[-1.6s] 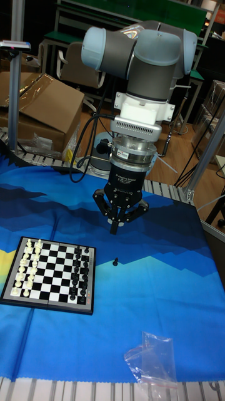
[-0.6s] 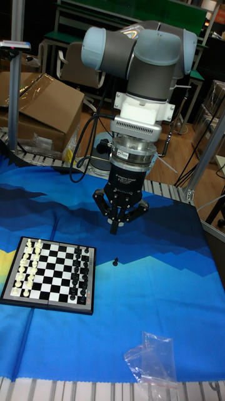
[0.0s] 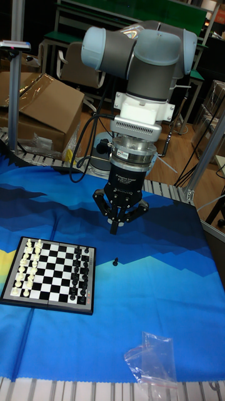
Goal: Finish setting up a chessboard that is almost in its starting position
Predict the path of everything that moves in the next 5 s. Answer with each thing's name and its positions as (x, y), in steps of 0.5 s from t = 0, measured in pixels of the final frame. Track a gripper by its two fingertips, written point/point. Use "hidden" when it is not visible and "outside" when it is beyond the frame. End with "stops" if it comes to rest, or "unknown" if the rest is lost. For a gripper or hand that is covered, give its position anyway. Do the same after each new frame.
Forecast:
robot gripper: (111, 233)/(115, 234) (111, 233)/(115, 234) (111, 233)/(115, 234) (111, 233)/(114, 234) (111, 233)/(114, 234) (111, 233)/(114, 234) (110, 232)/(113, 233) (109, 232)/(112, 233) (108, 232)/(111, 233) stops

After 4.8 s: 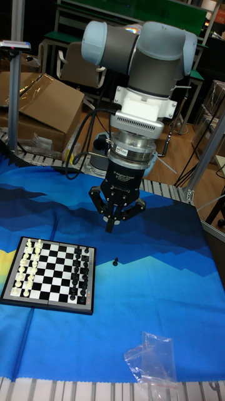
robot gripper: (107, 231)/(110, 232) (106, 231)/(110, 232) (109, 232)/(112, 232) (116, 233)/(119, 234) (120, 235)/(123, 235) (123, 236)/(126, 237) (122, 238)/(125, 239) (121, 240)/(124, 240) (119, 240)/(122, 241) (116, 239)/(119, 239) (114, 236)/(117, 237)

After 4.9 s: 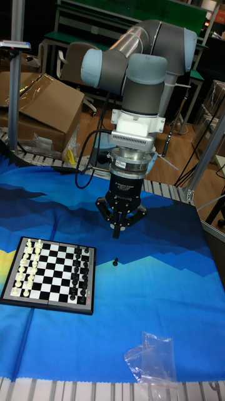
robot gripper: (114, 238)/(117, 238) (115, 230)/(118, 230) (115, 222)/(118, 223) (118, 219)/(120, 220) (121, 217)/(124, 218) (122, 221)/(125, 221) (120, 232)/(123, 233) (116, 243)/(119, 243) (109, 253)/(112, 254) (105, 259)/(108, 260) (105, 259)/(110, 260)

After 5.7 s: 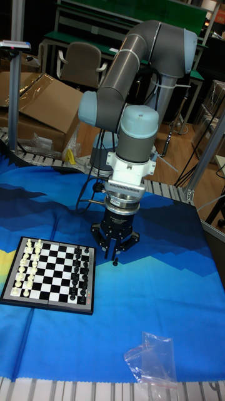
robot gripper: (106, 258)/(112, 260) (105, 258)/(113, 260) (106, 258)/(114, 260) (109, 259)/(117, 261) (112, 260)/(120, 262) (113, 259)/(120, 262) (113, 258)/(120, 260) (113, 258)/(120, 260) (113, 259)/(120, 261) (112, 259)/(117, 261) (111, 259)/(115, 260)

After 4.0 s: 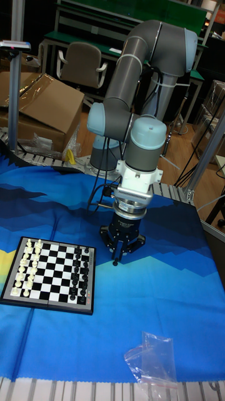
black chess piece: (116, 262) (114, 261) (112, 261) (110, 259) (105, 257) (101, 253) (97, 253) (93, 252) (90, 253) (89, 254) (88, 255)
robot gripper: (113, 259)/(120, 261) (112, 259)/(117, 261) (111, 259)/(115, 260) (109, 258)/(113, 260) (104, 255)/(108, 257) (100, 251)/(104, 253) (96, 251)/(100, 253) (92, 251)/(96, 252) (89, 251)/(93, 253) (88, 252)/(92, 254) (87, 253)/(91, 255)

